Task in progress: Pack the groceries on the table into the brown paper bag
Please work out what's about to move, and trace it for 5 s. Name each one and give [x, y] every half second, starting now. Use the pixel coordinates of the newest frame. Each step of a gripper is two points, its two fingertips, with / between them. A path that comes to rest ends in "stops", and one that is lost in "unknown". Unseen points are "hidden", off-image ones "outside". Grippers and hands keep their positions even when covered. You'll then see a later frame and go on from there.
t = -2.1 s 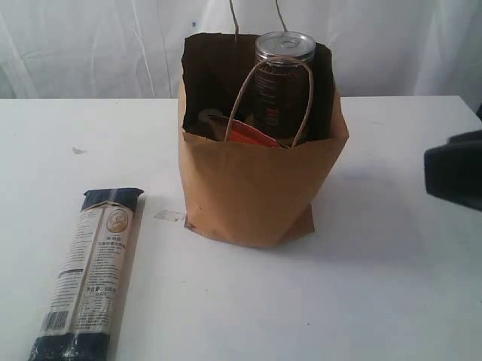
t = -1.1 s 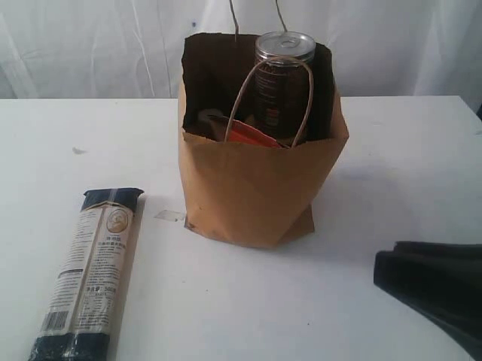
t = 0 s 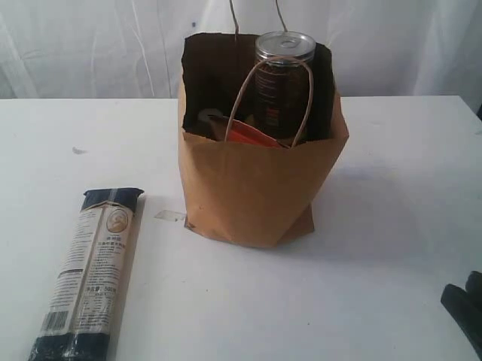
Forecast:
robot's left gripper: outside outside outside outside outside outside outside outside outside outside [37, 179]/[91, 170]

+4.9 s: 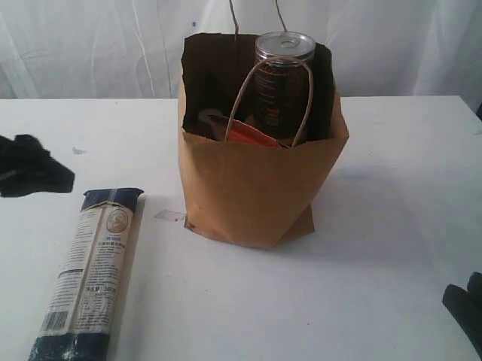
long blue and white noodle packet: [90, 274] [90, 274] [90, 274] [90, 276] [87, 258] [76, 175] [64, 77] [130, 28] [183, 27] [227, 35] [255, 31]
robot's left gripper: [22, 185]/[73, 177] [66, 188]/[122, 178] [83, 199]/[134, 189] [96, 212]/[145, 207] [112, 205]/[139, 204] [83, 88]/[111, 91] outside outside stops

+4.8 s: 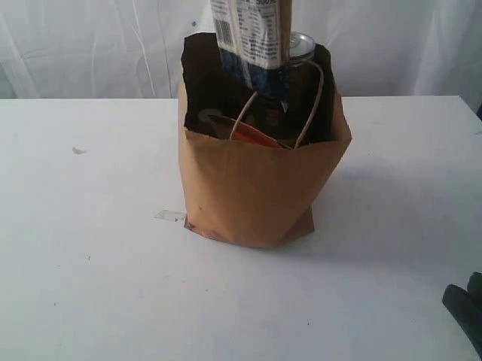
long blue and white noodle packet: [253, 39] [259, 18] [257, 30] [265, 59] [281, 76] [249, 65] [219, 51] [215, 44] [222, 47] [226, 50] [225, 52]

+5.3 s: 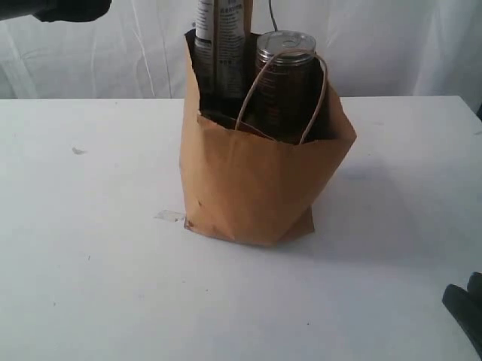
long blue and white noodle packet: [222, 53] [222, 57] [229, 102] [229, 100] [230, 101] [230, 99] [229, 105] stops
robot's left gripper: outside outside [218, 57]/[241, 64] [215, 41]/[239, 47] [217, 54]/[240, 60] [217, 52]/[240, 58] [201, 16]/[245, 24] outside outside outside [56, 90]/[57, 93]

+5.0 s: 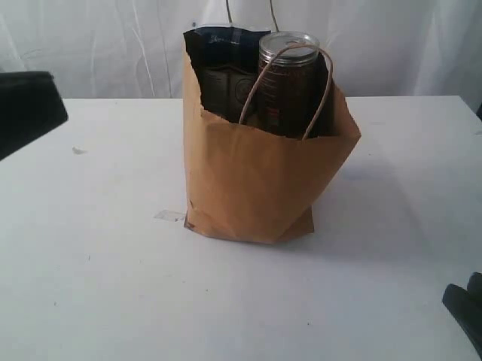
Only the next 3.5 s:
robot's left gripper: [56, 90]/[57, 93] outside outside outside outside outside stops

